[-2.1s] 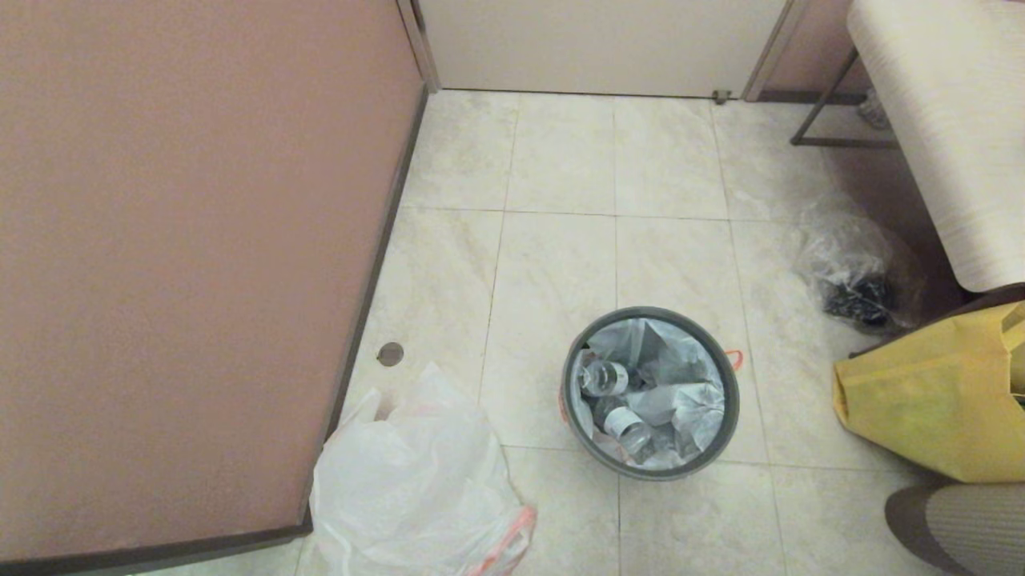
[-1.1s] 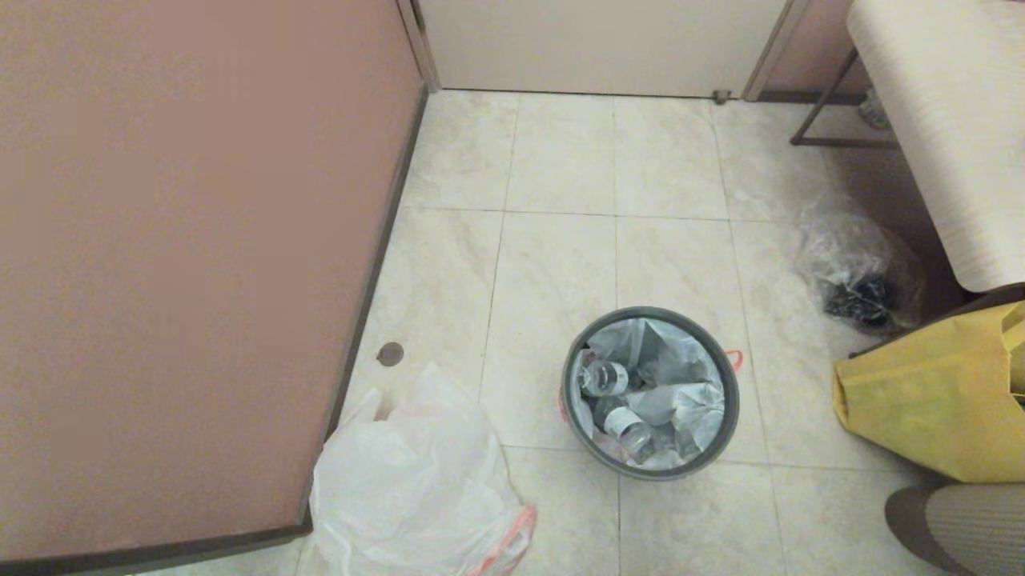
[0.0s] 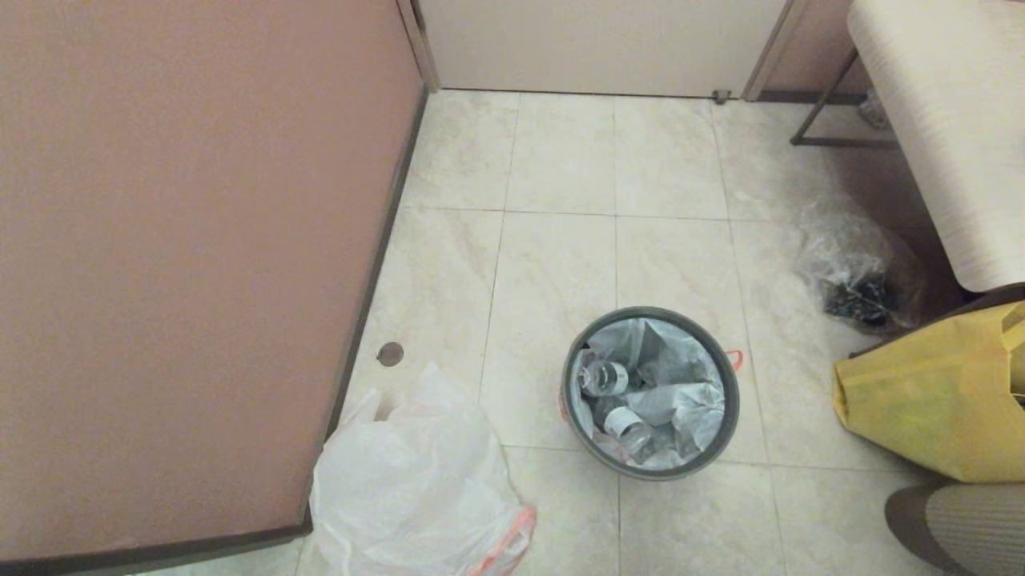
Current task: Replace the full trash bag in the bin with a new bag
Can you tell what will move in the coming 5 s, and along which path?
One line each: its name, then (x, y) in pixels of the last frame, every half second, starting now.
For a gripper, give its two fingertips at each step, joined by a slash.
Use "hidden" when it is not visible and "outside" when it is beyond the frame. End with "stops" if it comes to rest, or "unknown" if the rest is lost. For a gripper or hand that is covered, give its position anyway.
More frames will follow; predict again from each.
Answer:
grey plastic bin ring: (650, 392) (650, 392) (650, 392) (650, 392) (650, 392) (650, 393) (650, 394) (650, 395) (655, 396) (694, 415) (770, 446)
robot's right gripper: outside outside (1018, 425)/(1020, 424) (894, 381)/(896, 381) (789, 394)/(791, 394) (731, 384)/(761, 376) (715, 377)/(746, 369) (729, 374)/(731, 374) (742, 372)/(744, 372) (785, 374)/(788, 373) (897, 403)/(900, 403)

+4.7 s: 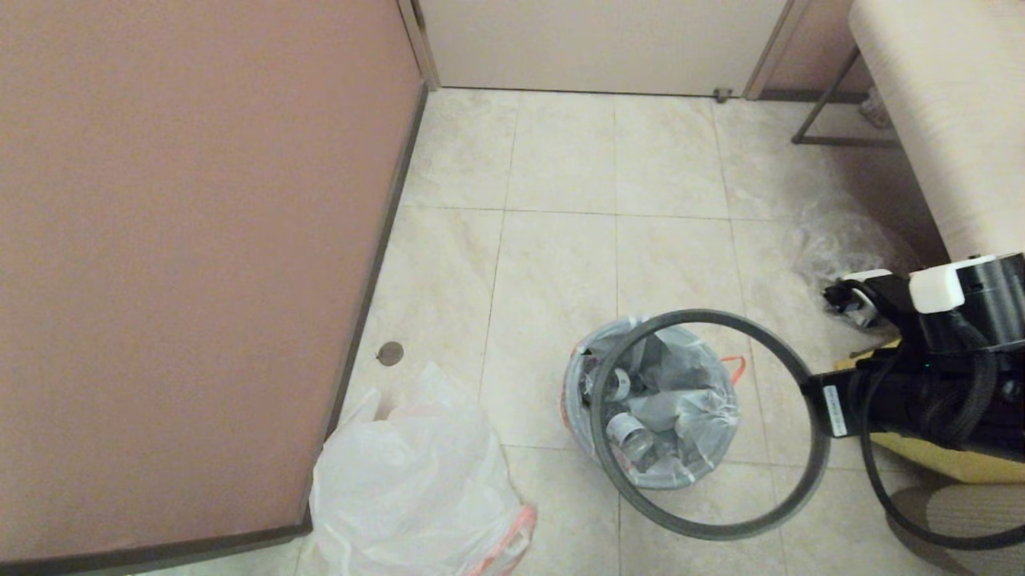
grey plastic bin ring: (711, 424) (799, 457) (871, 482) (830, 461) (791, 442) (777, 443) (763, 445) (751, 446) stops
robot's right gripper: (812, 381)/(815, 381) (937, 413)/(941, 413) (996, 447)/(999, 447) (924, 431)/(926, 431) (868, 418)/(869, 418) (837, 424)/(839, 424) (816, 442)/(839, 441) (832, 454)/(864, 452) (868, 454)/(870, 454) (911, 480)/(912, 480) (893, 441)/(895, 441)

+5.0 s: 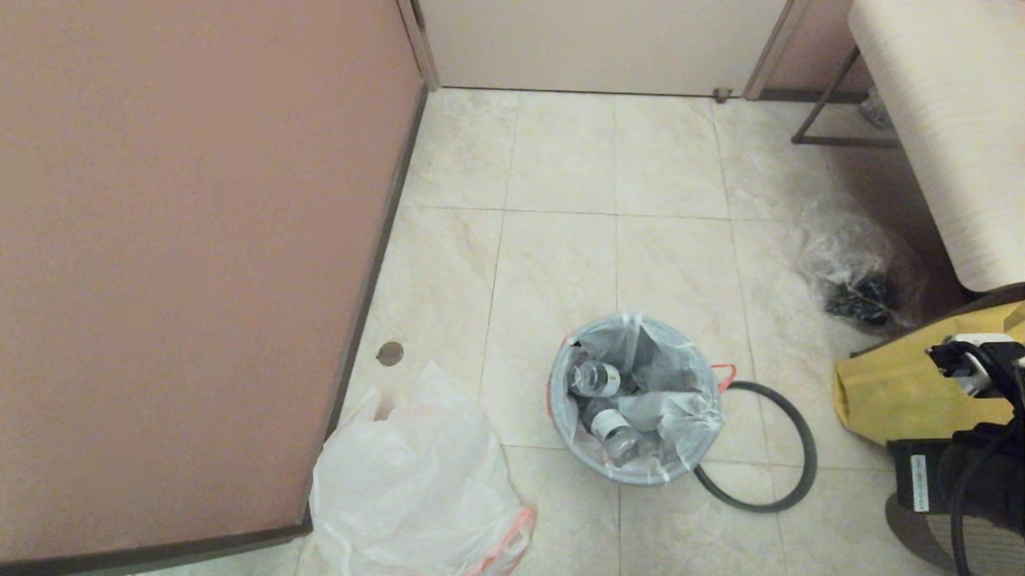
full trash bag with bottles: (636, 400) (636, 400) (636, 400) (636, 400) (636, 400) (636, 400) (636, 400) (637, 399) (644, 396) (648, 395) (656, 390)
robot's right gripper: (893, 441)/(895, 441) (880, 431)/(882, 431) (835, 423)/(836, 423) (772, 370)/(782, 370) (738, 365)/(775, 363) (724, 371)/(770, 367) (711, 375)/(760, 369) (720, 364)/(749, 362) (741, 365)/(742, 365) (740, 352)/(741, 352) (738, 337)/(739, 337)

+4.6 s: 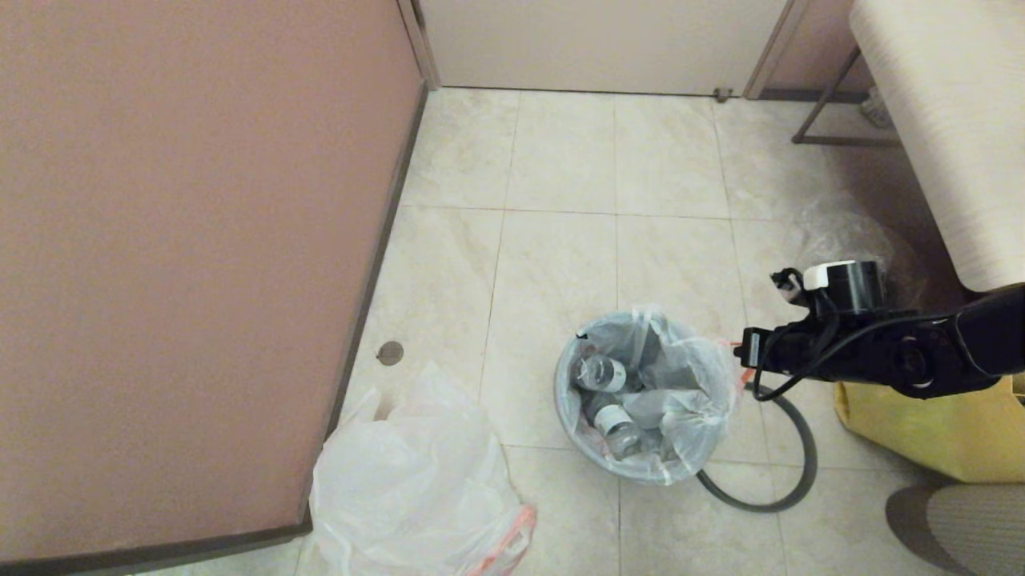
dark round trash bin: (641, 398) (652, 392) (663, 386) (668, 381) (660, 378) (657, 375) (660, 384) (664, 391) (648, 387) (632, 392) (630, 395)
full trash bag with bottles: (649, 395) (658, 389) (667, 383) (670, 378) (663, 374) (660, 371) (663, 382) (667, 390) (651, 387) (634, 392) (631, 394)
robot's right gripper: (739, 350)/(740, 350) (737, 335)/(738, 336) (725, 340)/(726, 340) (681, 351)/(682, 351) (672, 349)/(673, 349) (657, 351)/(658, 352) (668, 364)/(669, 364) (683, 367)/(684, 367) (649, 382)/(650, 382) (647, 400)/(648, 400) (647, 386)/(648, 386)

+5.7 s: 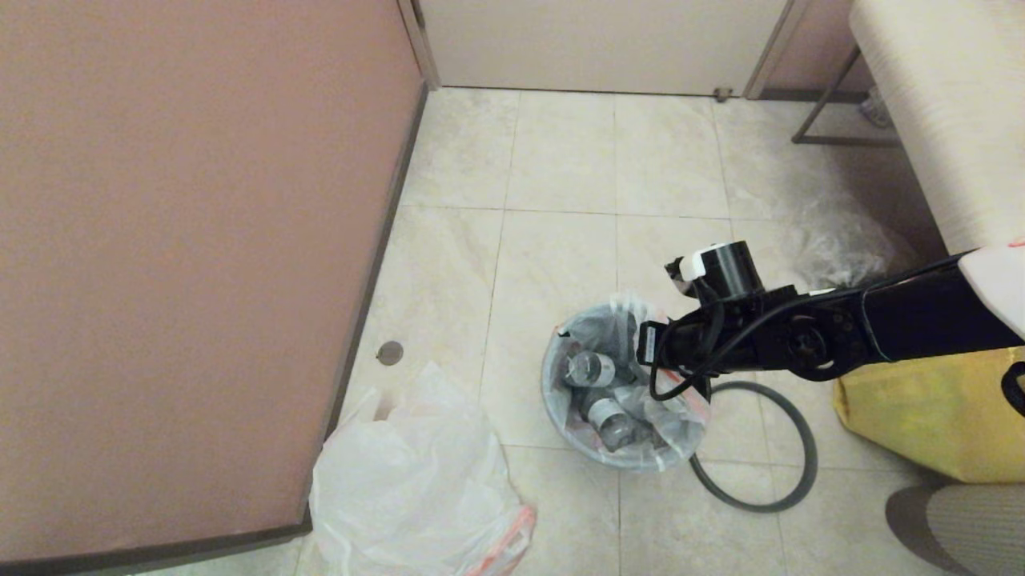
dark round trash bin: (626, 386) (632, 381) (621, 394) (620, 400) (605, 397) (611, 376) (629, 395) (634, 408) (632, 409) (622, 404) (630, 408)
full trash bag with bottles: (626, 384) (632, 378) (621, 392) (619, 399) (604, 395) (610, 377) (628, 396) (628, 410) (620, 411) (609, 404) (618, 409)
robot's right gripper: (641, 351)/(642, 351) (639, 361)/(640, 361) (608, 398)/(609, 398) (615, 389)/(616, 389) (626, 338)/(627, 338) (627, 326)/(628, 327) (616, 406)/(617, 406) (600, 399)/(601, 399) (601, 378)/(603, 378) (608, 348)/(610, 349) (621, 364)/(622, 364)

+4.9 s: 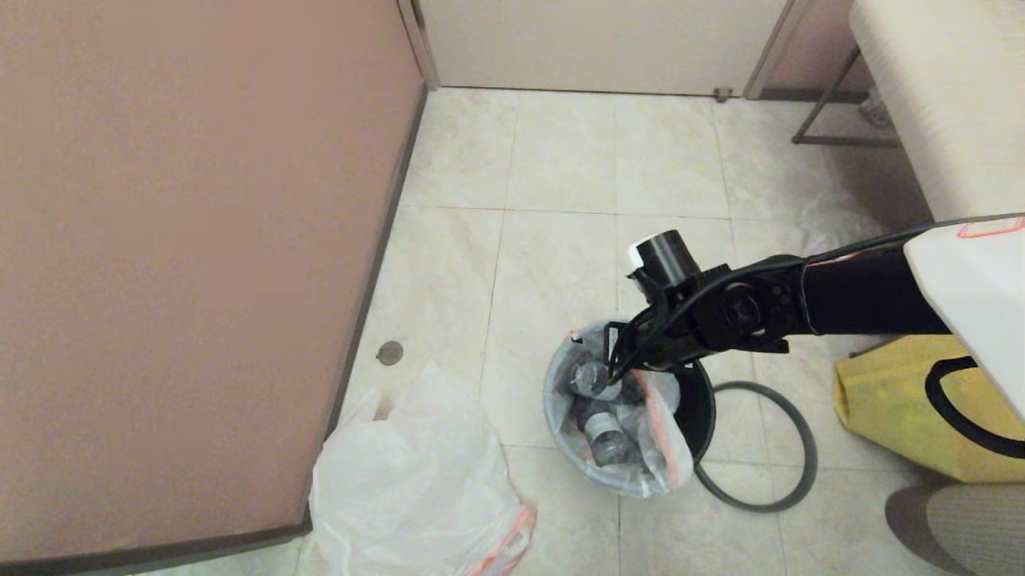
robot's left gripper: outside outside (10, 554)/(13, 555) (249, 391)/(250, 392) (461, 374)/(481, 386) (504, 386)/(548, 406) (534, 370)/(569, 384) (562, 382)/(566, 384) (566, 384)/(569, 385) (567, 378)/(570, 379) (553, 356)/(556, 357)
robot's right gripper: (619, 356)/(620, 356) (617, 374)/(618, 374) (618, 380)/(619, 380) (616, 381)/(617, 381) (619, 378)/(620, 378) (631, 376)/(633, 377) (634, 375)/(635, 375) (637, 369)/(638, 370) (635, 349)/(636, 350) (630, 326)/(632, 326) (632, 313)/(633, 313)

